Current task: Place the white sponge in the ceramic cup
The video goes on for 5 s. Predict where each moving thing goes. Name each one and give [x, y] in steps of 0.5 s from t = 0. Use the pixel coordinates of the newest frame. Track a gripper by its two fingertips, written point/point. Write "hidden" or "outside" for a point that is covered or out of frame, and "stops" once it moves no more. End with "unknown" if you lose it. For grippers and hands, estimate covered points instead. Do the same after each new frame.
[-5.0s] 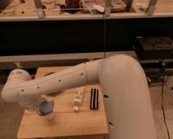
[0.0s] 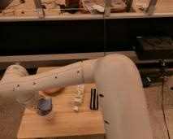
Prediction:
blue-gray sponge: [45, 105] [45, 105] [45, 105] [46, 104] [46, 104] [46, 104] [46, 103] [47, 103] stops
robot gripper: [38, 110]/[45, 100] [38, 110]/[46, 100] [38, 110]/[46, 99] [39, 110]/[46, 99] [39, 109]/[47, 99] [39, 109]/[47, 98] [39, 109]/[47, 98] [40, 109]/[48, 98] stops

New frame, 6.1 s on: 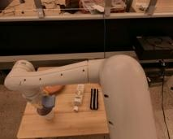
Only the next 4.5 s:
blue-gray sponge: [48, 101] [48, 101] [49, 101] [49, 101] [49, 101] [49, 101] [49, 101] [49, 101] [47, 104] [45, 106]
robot gripper: [41, 107]/[49, 97] [41, 107]/[50, 96] [41, 107]/[50, 96] [42, 107]/[50, 96] [42, 107]/[50, 96] [42, 107]/[50, 96] [42, 107]/[50, 96] [42, 107]/[50, 96] [40, 109]/[48, 99] [39, 112]/[46, 102]

